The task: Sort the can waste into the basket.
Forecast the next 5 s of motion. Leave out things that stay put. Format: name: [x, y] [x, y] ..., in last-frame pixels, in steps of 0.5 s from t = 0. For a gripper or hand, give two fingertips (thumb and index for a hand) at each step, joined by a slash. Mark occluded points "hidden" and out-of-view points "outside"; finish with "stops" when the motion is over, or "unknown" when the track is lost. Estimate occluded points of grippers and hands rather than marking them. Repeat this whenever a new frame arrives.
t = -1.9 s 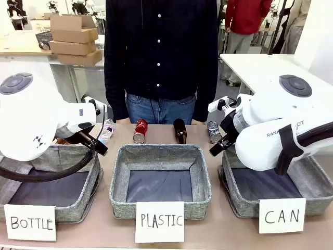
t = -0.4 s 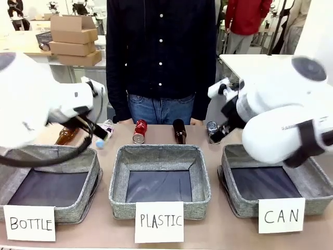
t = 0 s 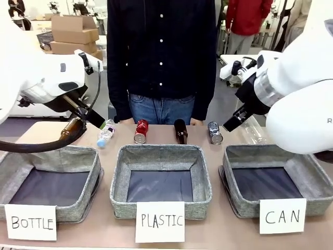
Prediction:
large clear plastic bottle: [253, 131] [253, 131] [253, 131] [253, 131] [253, 131] hidden hidden hidden [157, 182] stops
hand on the left: [134, 124]/[129, 130] [132, 124]/[127, 130] [132, 124]/[127, 130] [131, 124]/[127, 130] [132, 124]/[127, 129] [132, 123]/[127, 129] [132, 123]/[127, 128] outside outside outside [118, 124]/[113, 129]
hand on the right: [190, 125]/[196, 130] [189, 124]/[195, 129] [191, 123]/[199, 127] [240, 107]/[257, 109] [235, 117]/[255, 118] [203, 52]/[216, 52] [177, 0]/[184, 0] [169, 70]/[180, 75] [161, 141]/[175, 150] [180, 120]/[186, 126] [185, 115]/[189, 119]
robot's left gripper: [101, 126]/[81, 112] [104, 122]/[89, 113] [46, 86]/[49, 94] [41, 85]/[43, 95] [38, 85]/[41, 95] [50, 83]/[47, 95] [105, 88]/[94, 99] [131, 102]/[120, 113] [139, 113]/[125, 120] [146, 124]/[130, 129] [152, 126]/[139, 129]
robot's right gripper: [243, 110]/[225, 126] [247, 106]/[229, 112] [288, 99]/[287, 84] [286, 101]/[284, 86] [289, 101]/[288, 85] stops

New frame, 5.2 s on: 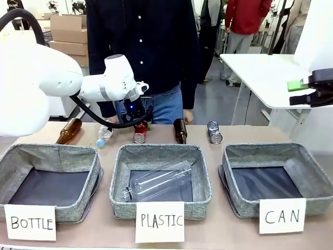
red can: [140, 131] [140, 130] [136, 123] [126, 117] [122, 132] [165, 124] [234, 119] [259, 131] [271, 163] [283, 190] [286, 194]
dark brown glass bottle: [180, 131] [180, 131] [180, 131] [180, 131] [179, 129] [175, 118] hidden hidden hidden hidden hidden
hand on the left: [118, 124]/[113, 129] [120, 123]/[115, 128] outside outside outside [129, 123]/[124, 128] stops
hand on the right: [184, 120]/[188, 124] [182, 121]/[187, 126] [180, 118]/[185, 123] [175, 116]/[182, 123] [168, 127]/[181, 133] [168, 117]/[177, 122] outside [162, 0]/[169, 0] stops
robot's left gripper: [146, 130]/[142, 131] [144, 129]/[142, 130] [150, 115]/[140, 118] [145, 111]/[138, 115] [139, 123]/[134, 125] [177, 124]/[173, 121] [250, 127]/[250, 117] [280, 140]/[279, 130] [273, 145]/[272, 136] [271, 145]/[270, 132] [244, 146]/[237, 137]
robot's right gripper: [289, 102]/[288, 86] [289, 102]/[288, 86] [289, 102]/[288, 86] [289, 102]/[287, 86] [289, 102]/[287, 86] [318, 95]/[317, 79] outside outside outside outside outside

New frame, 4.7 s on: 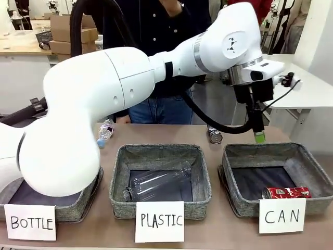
hand on the left: [130, 123]/[125, 128] [130, 123]/[125, 128] [130, 123]/[125, 128] [130, 123]/[125, 128] [130, 123]/[125, 128] [130, 123]/[125, 128] outside [130, 123]/[125, 128] [130, 123]/[125, 128] [136, 64]/[129, 66] [140, 4]/[133, 3]
hand on the right: [161, 0]/[168, 0] [161, 0]/[168, 0] [162, 0]/[169, 0] [162, 0]/[169, 0] [163, 0]/[169, 0] [163, 0]/[170, 0] [164, 0]/[170, 0] [162, 0]/[169, 0] [162, 0]/[169, 0] [161, 0]/[167, 0] [165, 3]/[169, 7]
robot's left gripper: [263, 142]/[261, 130] [230, 158]/[220, 154] [195, 146]/[180, 146] [195, 146]/[180, 146] [195, 146]/[180, 146] [177, 148]/[163, 148] [114, 183]/[101, 187] [52, 147]/[55, 163] [56, 155]/[59, 170] [46, 125]/[58, 144] [42, 125]/[56, 143]
robot's right gripper: outside outside outside outside outside [330, 114]/[329, 99] [284, 110]/[285, 90] [296, 109]/[297, 90] [294, 110]/[295, 91] [221, 117]/[224, 92] [217, 122]/[217, 97]

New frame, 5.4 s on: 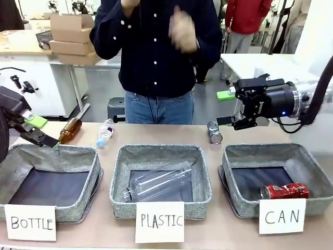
black and silver can: [214, 132] [214, 132] [214, 132] [214, 132] [214, 132] [214, 132] [214, 132] [214, 132] [215, 132] [221, 121] [249, 119]
dark brown glass bottle: hidden [119, 36] [50, 178] [45, 187] [37, 191] [34, 193] stops
small water bottle with blue cap: [106, 133] [106, 133] [106, 133] [106, 133] [106, 133] [106, 133] [106, 133] hidden hidden [150, 44] [149, 116]
hand on the left: [138, 2]/[133, 0] [115, 34]/[112, 36] [58, 169]/[39, 186] [99, 130]/[90, 141] [122, 114]/[117, 119] [121, 123]/[115, 127] [120, 99]/[114, 104] [128, 58]/[123, 61] [136, 17]/[133, 17] [135, 13]/[139, 31] [141, 109]/[140, 125]
hand on the right: [177, 8]/[174, 21] [188, 123]/[193, 126] [188, 123]/[193, 125] [186, 123]/[191, 126] [180, 124]/[185, 127] [178, 124]/[184, 127] [183, 124]/[188, 128] [186, 124]/[191, 127] stops
robot's right gripper: [217, 122]/[217, 97] [217, 122]/[217, 97] [223, 120]/[213, 106] [228, 119]/[210, 118] [229, 117]/[211, 115] [226, 126]/[209, 125] [217, 132]/[200, 131] [209, 134]/[208, 134] [216, 132]/[207, 132] [217, 128]/[208, 128] [245, 113]/[235, 113]

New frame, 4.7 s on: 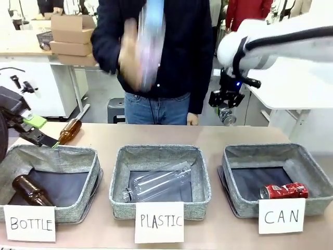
black and silver can: [226, 114] [264, 122] [267, 139] [256, 164] [254, 178] [258, 178] stops
small water bottle with blue cap: [150, 44] [148, 164] [144, 174] stops
amber glass bottle: [68, 132] [68, 132] [68, 132] [68, 132] [68, 132] [68, 132] [89, 124] [120, 111] hidden hidden [58, 176]
hand on the left: [132, 22]/[140, 52] [147, 168]/[140, 174] [139, 110]/[136, 118] [127, 119]/[123, 124] [121, 123]/[115, 128] [101, 124]/[86, 126] [101, 119]/[81, 122] [136, 67]/[124, 72] [132, 26]/[124, 28] [101, 89]/[90, 97] [70, 153]/[56, 166]
hand on the right: [188, 124]/[193, 127] [187, 122]/[193, 126] [186, 123]/[191, 127] [180, 123]/[186, 127] [177, 123]/[183, 127] [181, 124]/[187, 127] [186, 124]/[192, 127] [189, 124]/[194, 127] stops
robot's right gripper: [224, 116]/[214, 115] [256, 124]/[247, 124] [259, 138]/[250, 137] [262, 142]/[248, 141] [266, 140]/[249, 139] [245, 115]/[237, 104] [237, 99]/[239, 81] [238, 103]/[237, 87] stops

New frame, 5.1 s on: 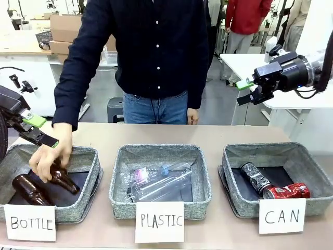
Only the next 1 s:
amber glass bottle: [58, 176] [56, 182] [55, 183]
hand on the left: [63, 166]/[49, 180] [70, 141]/[57, 146] [117, 122]/[111, 127]
hand on the right: [188, 123]/[194, 125] [185, 124]/[190, 127] [182, 124]/[188, 129]

